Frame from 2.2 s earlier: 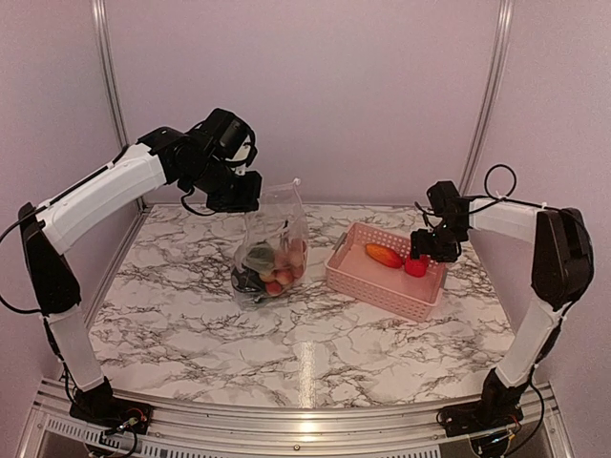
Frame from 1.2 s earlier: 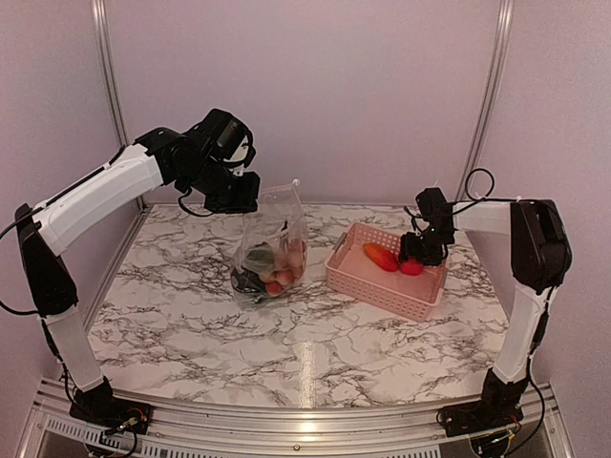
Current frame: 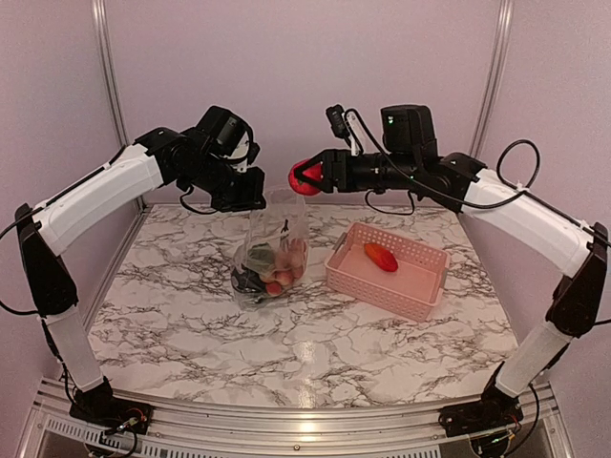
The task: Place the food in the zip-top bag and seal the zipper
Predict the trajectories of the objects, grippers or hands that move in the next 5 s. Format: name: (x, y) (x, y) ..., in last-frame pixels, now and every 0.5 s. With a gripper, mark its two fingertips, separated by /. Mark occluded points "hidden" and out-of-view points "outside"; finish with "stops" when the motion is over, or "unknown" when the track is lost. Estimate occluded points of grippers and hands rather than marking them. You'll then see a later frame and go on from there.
round red fruit: (305, 177) (282, 246) (281, 267) (281, 267) (281, 268) (281, 268) (281, 268) (280, 269) (278, 274) (274, 281) (267, 291)
orange-red mango: (381, 257) (381, 257) (381, 257) (381, 257) (381, 257) (382, 252) (339, 211) (296, 233) (278, 253) (269, 259) (263, 271)
clear zip-top bag: (274, 248) (273, 249) (273, 249) (273, 250) (273, 250) (273, 250) (273, 250) (273, 251) (275, 252) (275, 256) (271, 265)
bunch of small pink fruits: (285, 268) (286, 269) (286, 269) (286, 269) (286, 269) (286, 269) (286, 269) (287, 269) (288, 270) (290, 275) (293, 284)
robot's left gripper: (264, 206)/(264, 206) (262, 212)/(262, 212) (259, 212)/(259, 212) (259, 214)/(259, 214) (258, 216)/(258, 216) (258, 216)/(258, 216) (258, 216)/(258, 216) (260, 216)/(260, 216) (260, 215)/(260, 215) (268, 221)/(268, 221) (270, 228)/(270, 228)
robot's right gripper: (296, 173)/(312, 174) (286, 183)/(316, 180) (371, 199)/(392, 200) (382, 253)/(401, 251) (375, 256)/(396, 252) (377, 260)/(390, 258) (351, 204)/(361, 205) (274, 206)/(288, 205) (311, 178)/(326, 175) (330, 198)/(343, 195) (332, 208)/(339, 202)

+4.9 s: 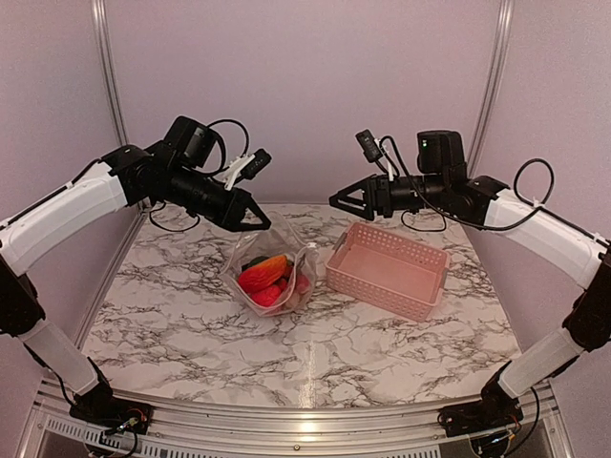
round red fruit: (266, 292) (269, 288) (272, 286) (269, 282) (267, 285) (266, 286) (266, 287) (264, 285) (258, 281) stops
orange-red mango: (263, 274) (264, 263) (268, 258) (265, 253) (260, 257) (259, 257) (258, 260) (257, 260) (252, 256) stops
clear zip-top bag: (270, 266) (273, 261) (274, 260) (270, 254) (266, 257) stops
dark green vegetable: (258, 269) hidden hidden hidden hidden hidden hidden (273, 265) stops
robot's left gripper: (269, 226)/(269, 226) (273, 225)/(273, 225) (275, 220)/(277, 220) (258, 186)/(277, 191) (267, 200)/(284, 215) (276, 227)/(291, 240) (284, 240)/(290, 245) (286, 242)/(286, 242) (278, 240)/(278, 240) stops
robot's right gripper: (331, 201)/(340, 196) (334, 242)/(340, 234) (319, 247)/(328, 238) (310, 230)/(312, 227) (305, 233)/(306, 232) (305, 231)/(306, 230) (305, 234)/(306, 233) (307, 236)/(312, 230) (303, 231)/(306, 225) (298, 227)/(301, 221) (297, 232)/(298, 229)

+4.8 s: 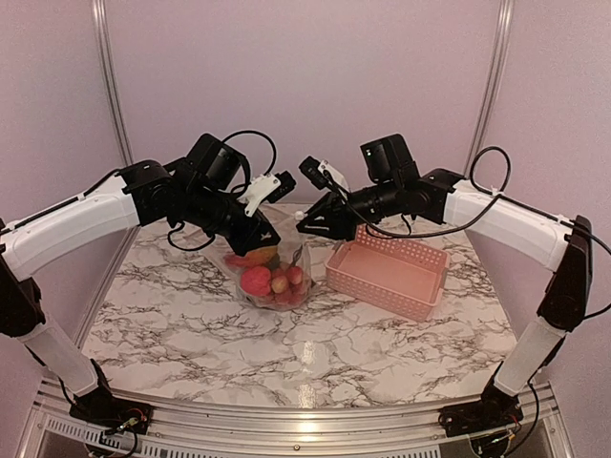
round red fruit: (256, 281) (254, 277) (258, 277) (262, 279) (264, 281) (265, 282) (267, 286) (267, 288) (269, 290) stops
orange-red mango: (251, 255) (252, 251) (258, 250) (265, 252) (266, 254) (267, 255) (266, 258) (265, 260) stops
clear zip-top bag: (262, 258) (264, 258) (269, 261) (276, 263) stops
bunch of small pink fruits: (285, 283) (285, 286) (288, 290) (294, 293) (295, 295) (296, 295) (298, 295) stops
dark green vegetable: (268, 263) (270, 262) (276, 264) (283, 266) (285, 267) (285, 268) stops
robot's left gripper: (278, 241)/(278, 241) (273, 236)/(276, 239) (279, 180)/(293, 193) (302, 198)/(313, 213) (312, 208)/(316, 215) (313, 219)/(316, 224) (315, 220)/(316, 222) (311, 217)/(317, 226) (315, 219)/(318, 225) stops
robot's right gripper: (298, 229)/(300, 224) (299, 230)/(299, 230) (305, 229)/(305, 229) (310, 231)/(310, 231) (313, 234)/(313, 234) (314, 235)/(314, 235) (314, 233)/(316, 227) (315, 231)/(315, 231) stops

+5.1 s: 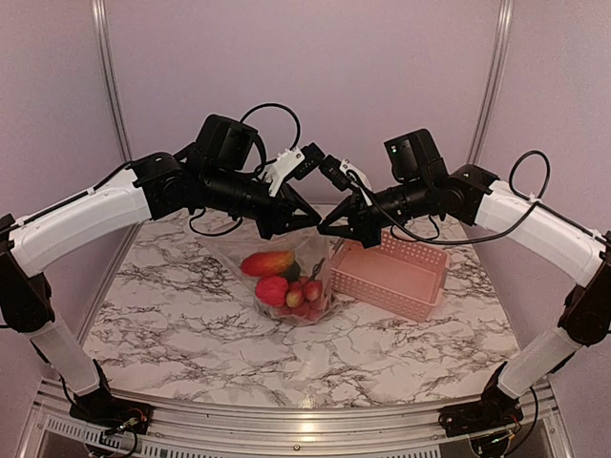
round red fruit: (271, 291) (271, 291) (271, 291) (271, 291) (271, 291) (274, 291) (283, 295) (289, 297) stops
orange-red mango: (267, 263) (267, 263) (267, 263) (267, 263) (268, 263) (270, 264) (273, 268) (278, 270) stops
clear zip-top bag: (277, 268) (277, 268) (277, 268) (277, 268) (277, 268) (280, 268) (289, 270) (293, 272) stops
bunch of small pink fruits: (302, 296) (302, 296) (302, 296) (302, 296) (302, 296) (303, 297) (312, 300) stops
robot's left gripper: (318, 219)/(319, 222) (315, 216)/(318, 219) (312, 206)/(318, 214) (314, 214)/(318, 220) (316, 218)/(317, 220) (306, 221)/(307, 223) (282, 223)/(284, 226) (256, 235)/(258, 237) (232, 243)/(233, 246) (224, 244)/(225, 247) (219, 243)/(222, 248)
robot's right gripper: (318, 231)/(318, 231) (318, 230)/(318, 230) (318, 230)/(318, 230) (317, 231)/(317, 231) (317, 231)/(317, 231) (325, 228)/(325, 228) (340, 223)/(340, 223) (348, 222)/(348, 222) stops

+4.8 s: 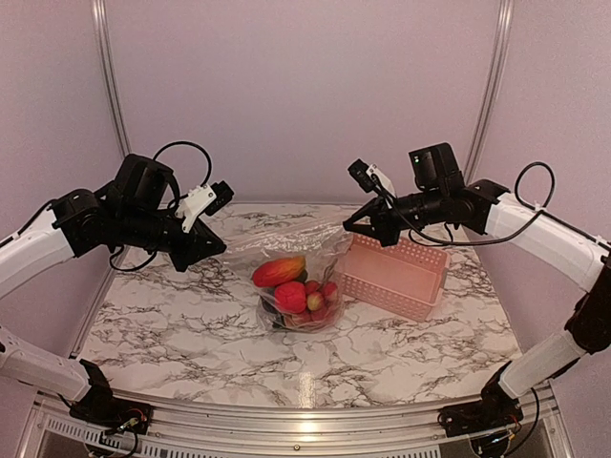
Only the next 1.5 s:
round red fruit: (291, 298) (291, 302) (290, 307) (290, 310)
orange-red mango: (279, 271) (279, 276) (279, 281) (278, 284)
robot's left gripper: (221, 246)/(223, 248) (215, 230)/(228, 245) (219, 188)/(240, 205) (191, 171)/(229, 182)
robot's right gripper: (346, 225)/(346, 225) (343, 218)/(347, 214) (335, 196)/(343, 186) (353, 164)/(386, 160)

